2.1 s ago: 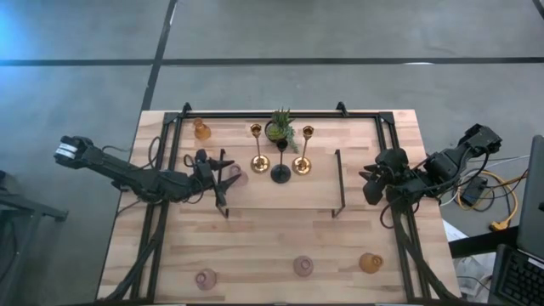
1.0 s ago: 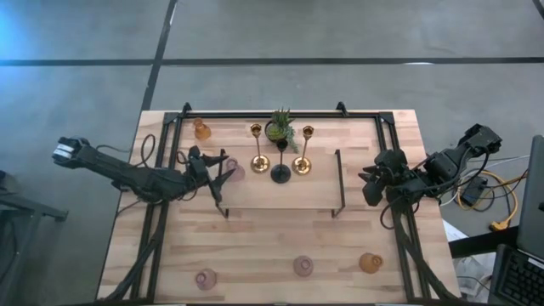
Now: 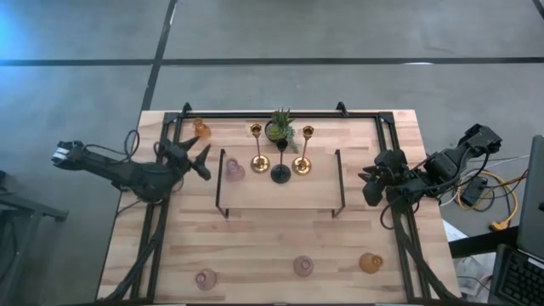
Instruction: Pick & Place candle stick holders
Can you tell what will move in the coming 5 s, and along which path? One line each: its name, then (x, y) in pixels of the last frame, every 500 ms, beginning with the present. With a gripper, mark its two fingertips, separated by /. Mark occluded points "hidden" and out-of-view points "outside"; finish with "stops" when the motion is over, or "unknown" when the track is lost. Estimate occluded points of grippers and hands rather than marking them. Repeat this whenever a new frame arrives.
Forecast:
robot's left gripper: (199, 137)/(210, 144) (187, 136)/(199, 141) (185, 126)/(197, 130) (193, 134)/(202, 138) (193, 139)/(203, 144) (192, 133)/(202, 137) (194, 130)/(204, 133) (195, 127)/(205, 129) (192, 126)/(203, 126) stops

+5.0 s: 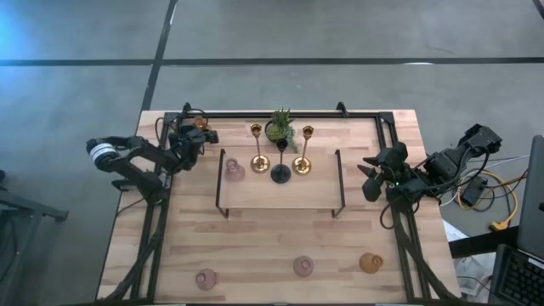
pink glass candle holder: (235, 170) (235, 170) (235, 170) (235, 170) (235, 170) (235, 170) (235, 170) (249, 171) (254, 172) stops
gold candlestick: (258, 151) (258, 151) (258, 151) (258, 151) (258, 151) (258, 151) (258, 151) (266, 151) (270, 150) stops
gold candlestick: (303, 153) (303, 153) (303, 153) (303, 153) (303, 153) (303, 153) (303, 153) (311, 154) (314, 155) stops
black candlestick: (281, 163) (281, 163) (281, 163) (281, 163) (281, 163) (281, 163) (281, 163) (289, 164) stops
wooden shelf with black frame: (280, 181) (280, 181) (280, 181) (280, 181) (280, 181) (280, 181) (280, 181) (288, 182) stops
robot's left gripper: (193, 125)/(203, 125) (193, 125)/(201, 125) (198, 126)/(199, 126) (199, 126)/(199, 126) (200, 126)/(200, 126) (210, 131)/(211, 131) (221, 128)/(228, 128) (210, 122)/(218, 122) (204, 127)/(212, 126) (195, 127)/(203, 126) (189, 125)/(202, 122)

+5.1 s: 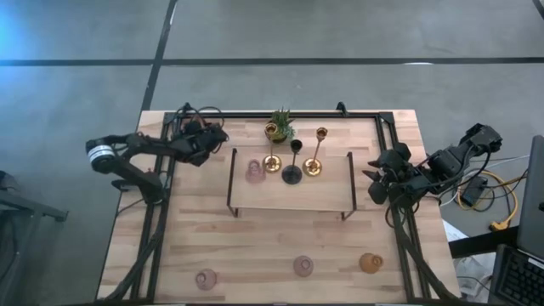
robot's left gripper: (188, 123)/(202, 120) (188, 121)/(201, 117) (185, 121)/(198, 116) (186, 120)/(197, 116) (187, 120)/(195, 117) (192, 122)/(201, 120) (197, 133)/(201, 133) (210, 121)/(212, 122) (204, 114)/(206, 115) (197, 115)/(202, 119) (197, 117)/(204, 123)

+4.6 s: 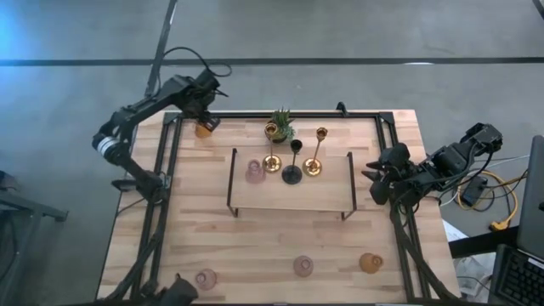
amber glass candle holder: (202, 128) (202, 128) (201, 135) (200, 141) (199, 146) (198, 146) (206, 144) (210, 161) (231, 211) (247, 214) (265, 200)
robot's left gripper: (196, 116)/(202, 121) (196, 117)/(203, 123) (195, 123)/(202, 129) (192, 134)/(194, 136) (193, 142)/(195, 143) (188, 142)/(189, 144) (197, 135)/(197, 136) (199, 156)/(200, 158) (222, 205)/(221, 207) (238, 206)/(238, 209) (255, 195)/(255, 197)
robot's right gripper: (362, 172)/(366, 166) (362, 173)/(366, 167) (362, 173)/(366, 167) (362, 173)/(366, 167) (363, 172)/(366, 167) (362, 172)/(366, 166) (363, 172)/(366, 167) (363, 172)/(366, 167) (362, 175)/(365, 170) (348, 207)/(348, 204) (317, 220)/(318, 217)

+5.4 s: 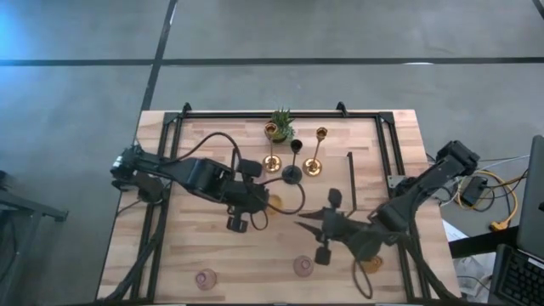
amber glass candle holder: (269, 203) (269, 213) (272, 215) (277, 219) (278, 220) (278, 216) (280, 207) (279, 201) (279, 196) (276, 195) (274, 193)
robot's left gripper: (260, 199)/(259, 201) (259, 208)/(258, 210) (265, 210)/(263, 211) (268, 216)/(266, 217) (270, 217)/(269, 218) (271, 207)/(268, 211) (253, 177)/(252, 186) (240, 153)/(243, 162) (235, 148)/(239, 156) stops
robot's right gripper: (296, 221)/(298, 215) (281, 221)/(286, 207) (274, 223)/(278, 208) (271, 220)/(275, 205) (268, 217)/(271, 206) (269, 212)/(272, 205) (274, 201)/(277, 195) (274, 198)/(278, 192) (273, 190)/(277, 184) (270, 191)/(273, 185) (267, 188)/(270, 182)

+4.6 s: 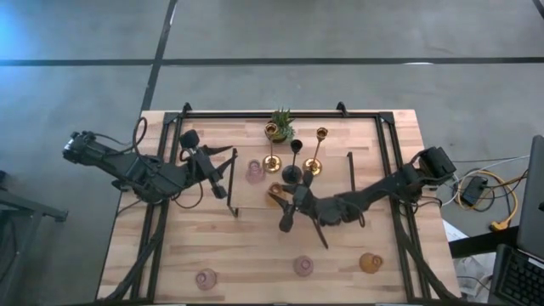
robot's left gripper: (232, 146)/(236, 154) (232, 146)/(237, 154) (232, 146)/(237, 154) (232, 146)/(237, 154) (233, 147)/(237, 156) (233, 147)/(237, 156) (233, 148)/(237, 156) (233, 148)/(237, 156) (234, 149)/(238, 158) (234, 149)/(238, 157) (239, 173)/(240, 182)
robot's right gripper: (269, 191)/(273, 185) (267, 188)/(270, 182) (266, 186)/(269, 180) (260, 187)/(263, 181) (262, 183)/(266, 177) (261, 186)/(265, 178) (261, 188)/(266, 178) (261, 188)/(267, 176) (260, 189)/(268, 174) (266, 193)/(273, 176) (299, 228)/(299, 215)

